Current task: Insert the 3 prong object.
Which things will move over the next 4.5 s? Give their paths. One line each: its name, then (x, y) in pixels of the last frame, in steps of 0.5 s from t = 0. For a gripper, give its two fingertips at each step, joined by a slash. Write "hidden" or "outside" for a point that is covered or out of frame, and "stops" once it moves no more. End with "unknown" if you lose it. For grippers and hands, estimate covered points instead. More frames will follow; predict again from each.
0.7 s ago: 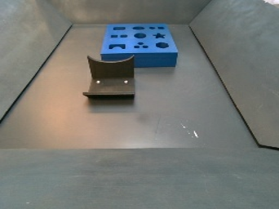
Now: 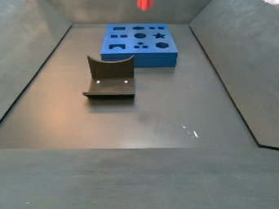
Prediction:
red three-prong peg: (145, 1) (144, 10) (143, 20) (143, 24) (143, 26) (142, 27) (141, 28) (140, 31) (141, 36) (141, 39)
robot gripper: outside outside (133, 17)/(152, 22) (134, 18)/(152, 24) (135, 20)/(151, 27) (136, 21)/(150, 29) (136, 22)/(149, 29) (137, 25)/(148, 33) (137, 32)/(148, 40) (138, 37)/(149, 44)

